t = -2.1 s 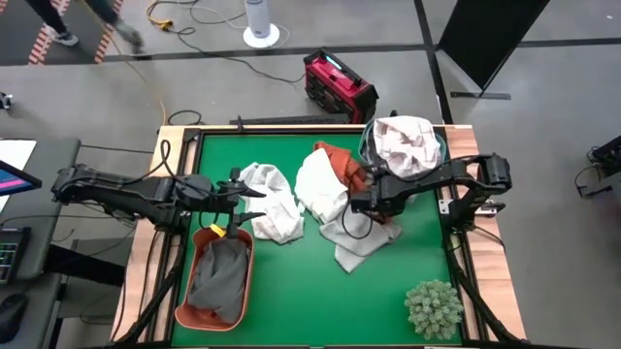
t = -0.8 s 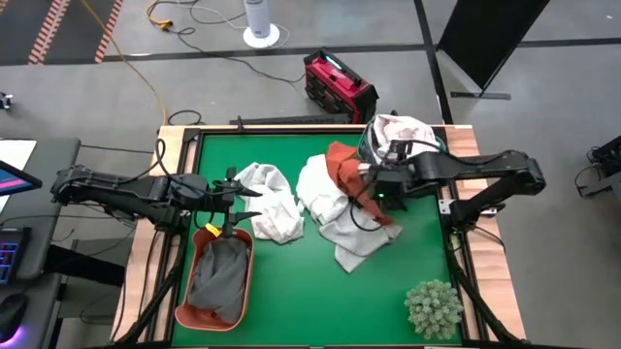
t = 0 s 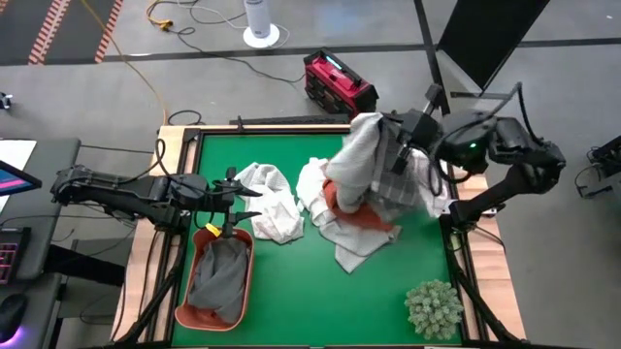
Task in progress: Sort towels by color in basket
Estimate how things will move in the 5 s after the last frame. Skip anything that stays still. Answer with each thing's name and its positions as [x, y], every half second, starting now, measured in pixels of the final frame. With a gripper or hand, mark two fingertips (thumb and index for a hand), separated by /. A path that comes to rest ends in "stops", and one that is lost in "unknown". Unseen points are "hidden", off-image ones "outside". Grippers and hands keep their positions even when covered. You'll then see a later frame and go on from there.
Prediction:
light gray waffle towel: [353, 162] [336, 166] [312, 222] stops
gray plaid towel: [392, 171] [376, 165] [338, 197] stops
human hand: outside outside outside outside outside outside outside outside [474, 347]/[481, 337] outside [433, 347]/[434, 325]
robot's left gripper: [262, 197]/[261, 213] [262, 196]/[262, 212] [264, 197]/[264, 213] [264, 194]/[264, 210] [264, 195]/[264, 211] [264, 193]/[264, 209] [264, 191]/[265, 207] [262, 190]/[263, 206] [253, 189]/[255, 204] [249, 180]/[251, 196] [248, 178]/[252, 194]
robot's right gripper: [381, 114]/[382, 113] [363, 120]/[363, 119] [324, 169]/[326, 156] [366, 197]/[367, 181] [397, 198]/[400, 185] [424, 145]/[431, 134] [401, 144]/[407, 132] [378, 169]/[380, 157] [405, 143]/[411, 132] [414, 123]/[422, 112] [384, 141]/[387, 128]

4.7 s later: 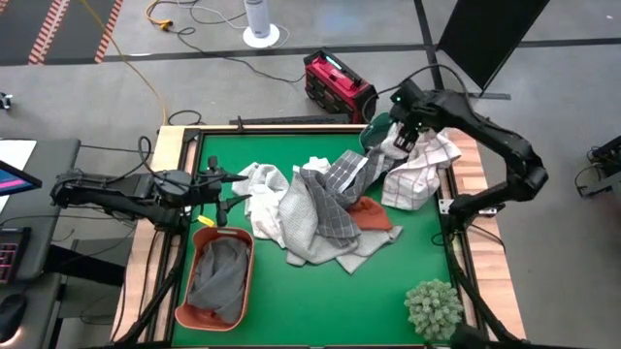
white checked towel: [419, 168] [420, 166] [420, 165] [420, 165] [420, 165] [418, 166] [416, 167] [408, 169] stops
dark gray towel: [386, 155] [384, 153] [384, 153] [384, 153] [384, 153] [383, 153] [383, 153] [377, 154] [376, 154] [375, 156] [356, 166]
human hand: outside [433, 347]/[434, 325] [437, 346]/[436, 320] [441, 346]/[438, 316] [442, 345]/[439, 313] [438, 345]/[437, 313] [435, 345]/[436, 312] [426, 344]/[429, 315] [423, 347]/[427, 325] outside outside
robot's right gripper: [405, 130]/[412, 119] [377, 131]/[380, 119] [417, 146]/[420, 136] [395, 131]/[399, 122] [391, 139]/[391, 128] [394, 138]/[393, 125] [395, 138]/[395, 125] [394, 140]/[393, 131] [391, 134]/[391, 134] [383, 134]/[383, 134] [354, 143]/[354, 143]

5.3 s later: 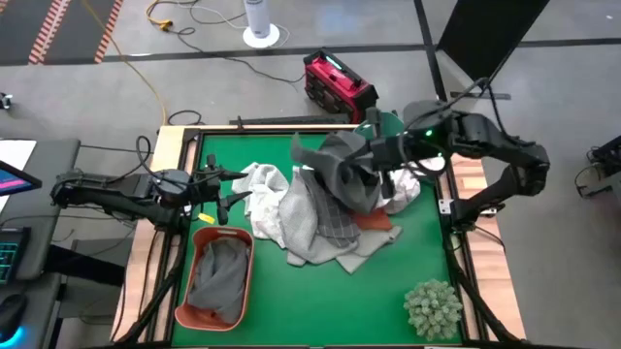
white checked towel: [403, 174] [404, 172] [405, 172] [401, 173] [399, 174] [399, 174] [398, 170] [398, 150] [400, 130] [397, 130] [391, 145]
dark gray towel: [342, 169] [335, 179] [329, 188] [321, 194] [314, 201] stops
robot's left gripper: [248, 176]/[252, 191] [247, 179]/[251, 194] [246, 181]/[249, 195] [247, 179]/[250, 194] [247, 180]/[250, 195] [245, 182]/[249, 196] [246, 181]/[249, 196] [230, 142]/[240, 154] [234, 148]/[243, 153] [237, 152]/[244, 154] [238, 152]/[245, 154]
robot's right gripper: [341, 160]/[341, 160] [339, 200]/[338, 189] [372, 161]/[376, 146] [326, 199]/[324, 187] [346, 169]/[346, 157] [396, 183]/[397, 168] [393, 174]/[393, 174] [395, 108]/[396, 108] [438, 72]/[439, 72] [405, 64]/[405, 63] [409, 120]/[409, 120]

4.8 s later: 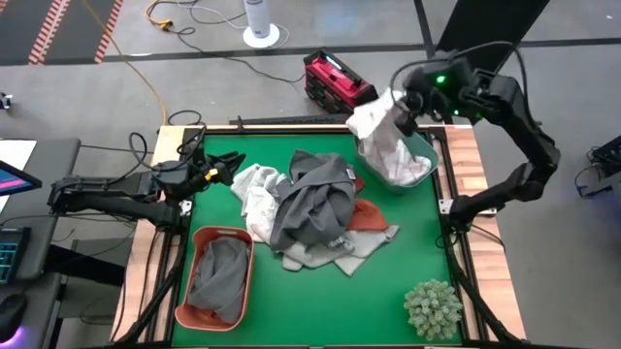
white checked towel: [389, 139] [393, 154] [392, 156] [392, 158] stops
robot's left gripper: [238, 152]/[245, 155] [239, 150]/[245, 153] [231, 144]/[240, 148] [231, 144]/[239, 149] [231, 146]/[239, 151] [230, 147]/[238, 151] [232, 151]/[239, 155] [233, 161]/[240, 165] [222, 151]/[229, 155] [229, 151]/[236, 157] [234, 150]/[241, 156]
robot's right gripper: [399, 95]/[399, 95] [410, 137]/[410, 137] [402, 157]/[404, 155] [402, 144]/[410, 136] [406, 140]/[416, 132] [379, 142]/[386, 134] [382, 149]/[389, 142] [388, 152]/[396, 145] [385, 137]/[393, 130] [394, 155]/[401, 148] [391, 141]/[398, 135]

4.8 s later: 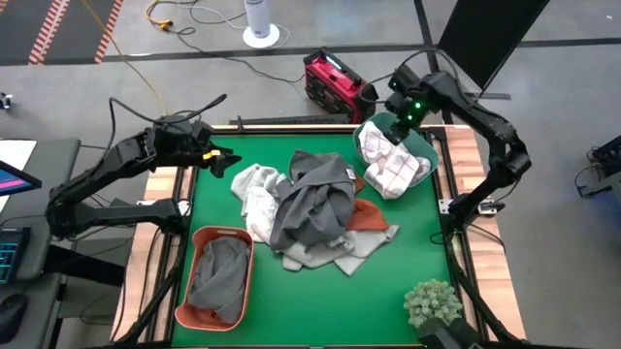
robot's left gripper: [234, 152]/[241, 158] [232, 158]/[239, 164] [235, 168]/[242, 173] [237, 166]/[242, 171] [236, 161]/[242, 166] [232, 148]/[239, 155] [231, 150]/[238, 156] [231, 149]/[238, 155] [229, 157]/[236, 162] [228, 153]/[236, 159] [229, 159]/[236, 164]
robot's right gripper: [396, 137]/[403, 131] [390, 154]/[396, 148] [377, 149]/[383, 143] [384, 156]/[392, 151] [379, 137]/[386, 131] [370, 156]/[376, 150] [381, 155]/[386, 148] [375, 166]/[381, 160] [394, 159]/[400, 152] [391, 168]/[397, 163] [394, 156]/[399, 145]

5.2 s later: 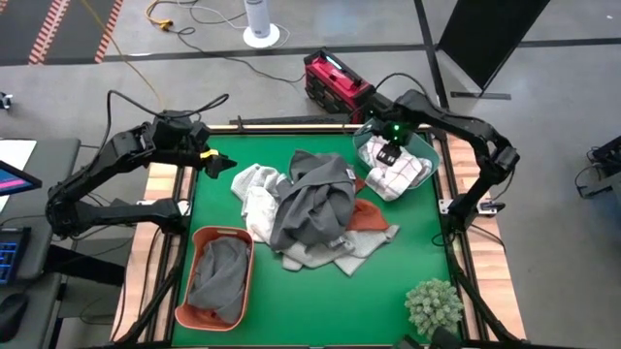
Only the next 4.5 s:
robot's left gripper: [229, 159]/[236, 164] [229, 159]/[236, 165] [229, 157]/[235, 164] [229, 157]/[235, 165] [229, 156]/[235, 165] [227, 156]/[234, 163] [228, 159]/[236, 165] [232, 158]/[238, 167] [242, 153]/[246, 164] [247, 150]/[251, 160]
robot's right gripper: [394, 154]/[400, 144] [401, 173]/[405, 162] [384, 188]/[383, 174] [391, 186]/[390, 185] [408, 145]/[408, 144] [389, 162]/[391, 160] [393, 162]/[401, 152] [373, 120]/[386, 110] [329, 172]/[334, 158] [322, 192]/[324, 175]

